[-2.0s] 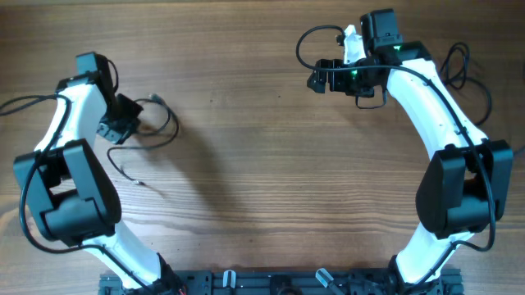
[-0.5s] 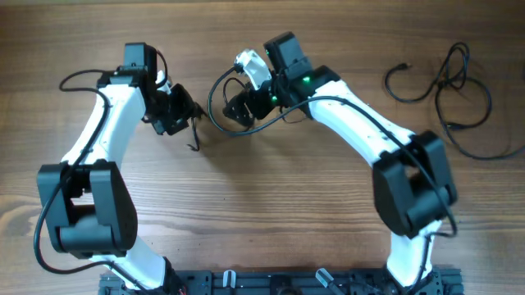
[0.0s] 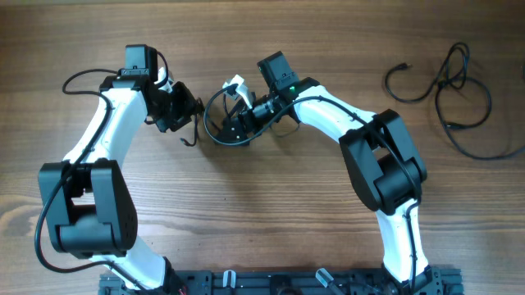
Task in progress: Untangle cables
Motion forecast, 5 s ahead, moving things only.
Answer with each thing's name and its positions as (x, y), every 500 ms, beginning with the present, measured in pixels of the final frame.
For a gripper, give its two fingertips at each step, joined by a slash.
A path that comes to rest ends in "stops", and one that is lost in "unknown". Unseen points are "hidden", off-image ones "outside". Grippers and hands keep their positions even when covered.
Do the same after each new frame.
short black coiled cable: (191, 119) (220, 120) (291, 111) (383, 116) (407, 120) (410, 121) stops
robot's left gripper: (192, 118)/(203, 109) (215, 117)/(226, 110) (201, 123)/(221, 105) (182, 123)/(202, 100) stops
robot's right gripper: (214, 143)/(222, 126) (215, 141)/(219, 132) (243, 139)/(244, 139) (370, 108)/(371, 108) (376, 116)/(417, 117) (367, 78)/(407, 81) (368, 65)/(407, 68) (368, 65)/(407, 68) (368, 62)/(409, 65) (423, 21)/(482, 28) (465, 109)/outside

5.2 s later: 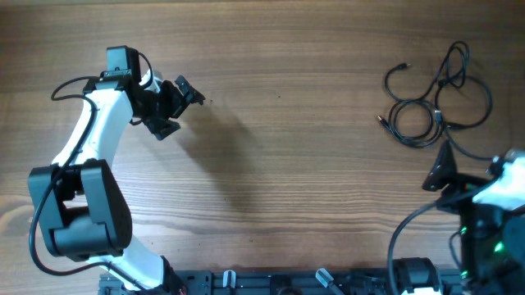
robot's left gripper: (180, 125)/(204, 98) (180, 125)/(204, 99) (180, 125)/(204, 99) (180, 125)/(204, 99) (180, 125)/(204, 99) (161, 108)/(197, 95) (168, 162)/(200, 157) (148, 157)/(190, 158) stops
robot's right gripper: (446, 140)/(507, 153) (405, 142)/(460, 139) (376, 151)/(418, 149) stops

